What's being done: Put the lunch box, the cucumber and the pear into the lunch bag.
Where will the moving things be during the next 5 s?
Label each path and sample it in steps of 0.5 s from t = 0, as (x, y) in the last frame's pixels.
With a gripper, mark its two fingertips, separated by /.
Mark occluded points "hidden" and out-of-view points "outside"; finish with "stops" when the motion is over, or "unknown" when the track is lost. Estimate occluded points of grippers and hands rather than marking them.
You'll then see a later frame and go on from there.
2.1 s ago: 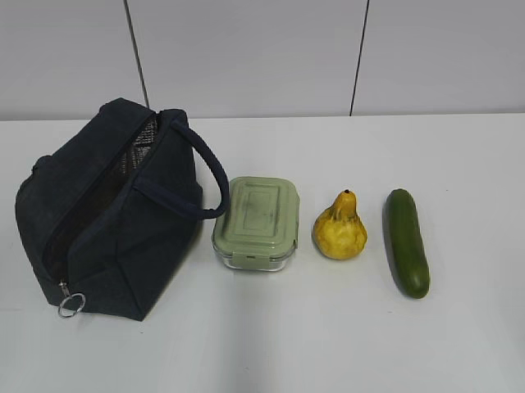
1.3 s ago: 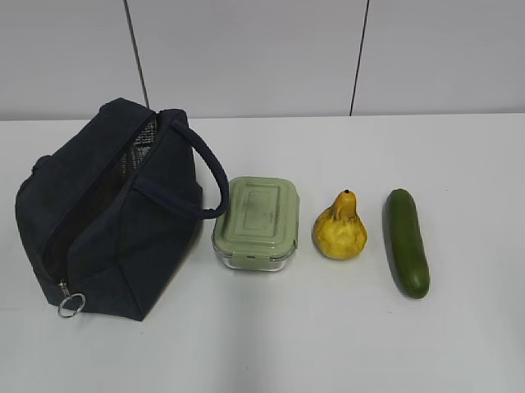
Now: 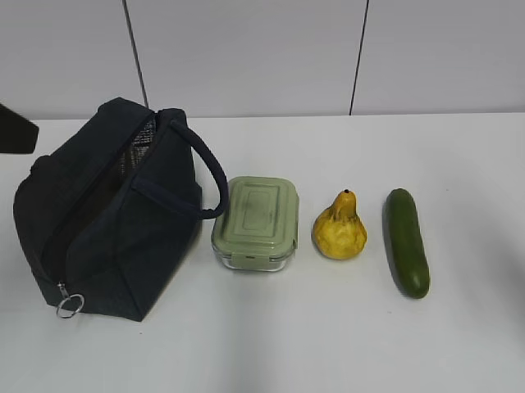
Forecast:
green cucumber: (408, 243) (408, 243) (408, 243) (408, 243) (408, 243) (408, 243) (411, 245) (393, 193) (254, 105) (91, 96) (120, 188)
robot's left gripper: outside/(30, 135) (6, 124)/(26, 119) (10, 163)/(30, 165) (32, 187)/(51, 187) (57, 195)/(58, 195) (58, 192)/(58, 192) stops
robot's right gripper: outside (487, 189)/outside (448, 182)/(486, 181) (441, 183)/(478, 182) (421, 194)/(456, 195) (390, 207)/(425, 205) (381, 235)/(415, 234) (390, 208)/(417, 205) (151, 48)/(182, 58) (60, 83)/(92, 86) (69, 141)/(115, 128)

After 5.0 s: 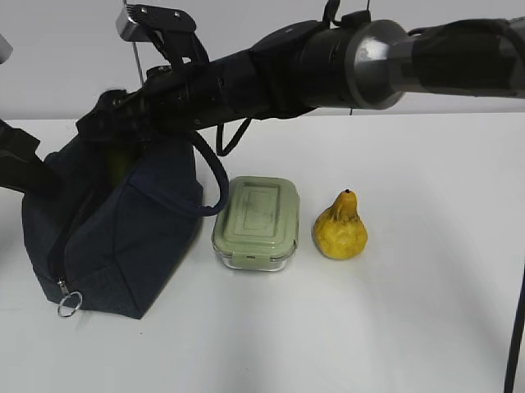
yellow pear: (340, 228) (340, 228) (340, 228) (340, 228) (276, 133) (191, 124) (130, 167) hidden hidden hidden hidden
green cucumber: (120, 188) (104, 212) (95, 228) (95, 228) (95, 228) (96, 228) (95, 230) (90, 235) stops
robot's right gripper: (69, 141)/(115, 128) (147, 30)/(188, 23) (328, 176)/(358, 165) (323, 219)/(351, 209) (304, 150)/(315, 146) (90, 92)/(104, 89) (106, 150)/(138, 133) (248, 119)/(281, 116) (273, 207)/(299, 223) (265, 220)/(288, 236) (266, 218)/(282, 230)

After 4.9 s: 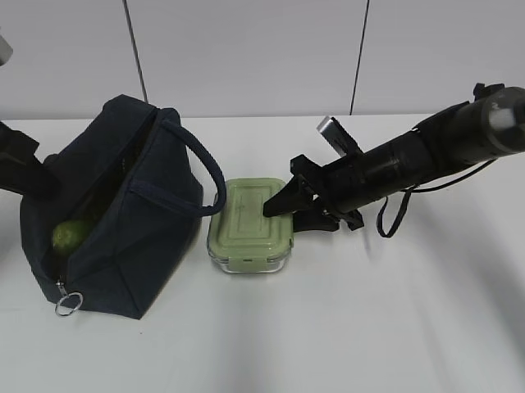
dark blue lunch bag: (113, 210) (113, 210) (115, 211) (118, 213) (121, 213) (121, 208) (121, 209) (119, 209) (128, 208) (172, 207) (225, 212)
green-lidded lunch box: (251, 225) (262, 142) (212, 90) (142, 123) (138, 153) (132, 172) (136, 187) (132, 196) (142, 200) (181, 205) (230, 212)
robot's left gripper: (56, 193)/(57, 193) (56, 193)/(56, 193) (57, 192)/(57, 192) (57, 192)/(57, 192) (58, 191)/(58, 191) (58, 191)/(58, 191) (60, 190)/(60, 190) (60, 190)/(60, 190) (68, 190)/(68, 190) (98, 170)/(98, 170) (167, 178)/(168, 178)
robot's right gripper: (263, 220)/(279, 231) (291, 130)/(307, 142) (143, 29)/(169, 43) (122, 112)/(146, 104) (145, 170)/(163, 153) (130, 176)/(148, 157) (90, 120)/(124, 98) (151, 168)/(187, 156) (182, 180)/(183, 180) (244, 158)/(245, 158) (309, 191)/(310, 191)

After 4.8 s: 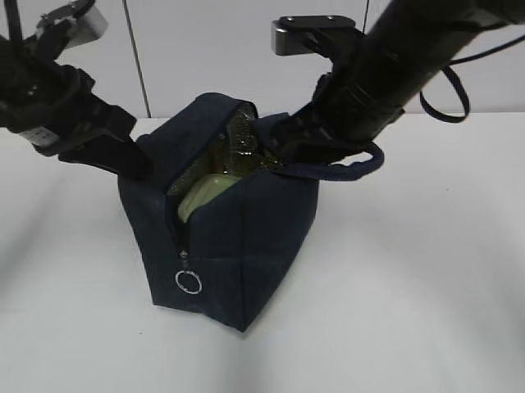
dark blue lunch bag: (220, 210) (233, 214) (247, 224) stops
green-lidded lunch box: (225, 211) (238, 213) (244, 223) stops
robot's left gripper: (149, 172)/(149, 172) (166, 176)/(171, 176) (147, 143)/(171, 147) (76, 152)/(104, 164) (55, 203)/(82, 216) (56, 203)/(81, 216) (58, 204)/(79, 215) stops
robot's right gripper: (295, 175)/(296, 175) (284, 177)/(307, 167) (255, 126)/(295, 109) (248, 240)/(287, 199) (246, 384)/(264, 346) (241, 380)/(258, 346) (230, 357)/(248, 322) (197, 368)/(216, 343) (191, 353)/(210, 333) (178, 349)/(198, 331) (184, 340)/(185, 339)

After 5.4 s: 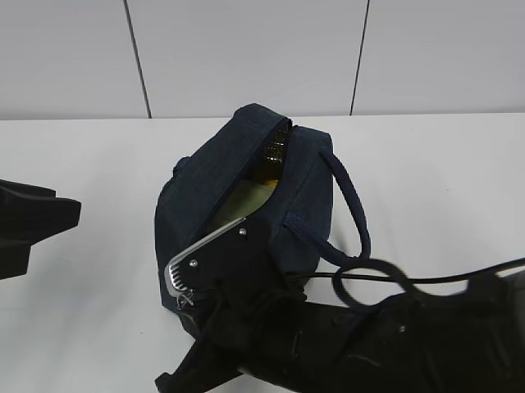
dark blue lunch bag: (244, 224) (232, 227) (220, 236) (221, 237) (221, 237) (221, 241) (222, 243) (226, 243) (228, 243) (225, 243) (221, 244)
robot's left gripper: (59, 205)/(77, 214) (60, 198)/(78, 205) (109, 254)/(121, 268) (114, 263)/(124, 284) (138, 272)/(150, 301) (164, 287)/(167, 292) (166, 291)/(167, 292) (166, 292)/(167, 293) (167, 294)/(167, 295) (167, 287)/(168, 288) (151, 264)/(170, 287)
robot's right gripper: (180, 336)/(181, 335) (144, 295)/(144, 294) (140, 275)/(140, 274) (142, 277)/(143, 276) (142, 277)/(143, 277) (143, 278)/(143, 277) (170, 214)/(170, 213) (231, 148)/(232, 148) (310, 118)/(311, 118) (312, 178)/(313, 178) (291, 107)/(292, 107)

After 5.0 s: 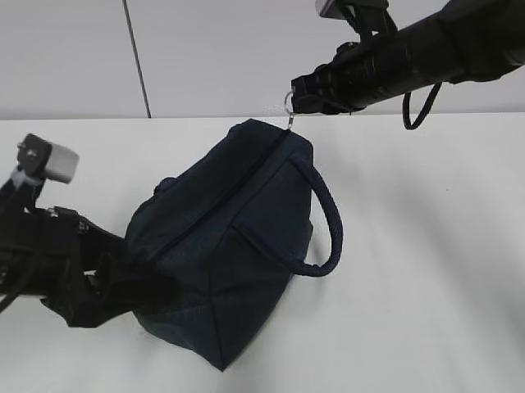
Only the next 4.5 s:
dark blue lunch bag: (221, 244) (219, 244) (219, 244) (218, 239) (216, 232) (214, 226) (211, 226) stops
robot's left gripper: (151, 264)/(170, 287) (168, 77)/(190, 71) (226, 122)/(247, 120) (241, 151)/(249, 151) (240, 137)/(242, 137) (239, 131)/(241, 131) (220, 134)/(239, 137) (201, 138)/(221, 142) (160, 114)/(182, 120) (71, 107)/(87, 113)
robot's right gripper: (291, 107)/(292, 107) (288, 109)/(288, 109) (287, 109)/(288, 109) (287, 111)/(287, 111) (288, 132)/(289, 132) (294, 166)/(294, 167) (268, 119)/(291, 120) (296, 108)/(321, 104) (335, 130)/(364, 125) (406, 132)/(438, 127)

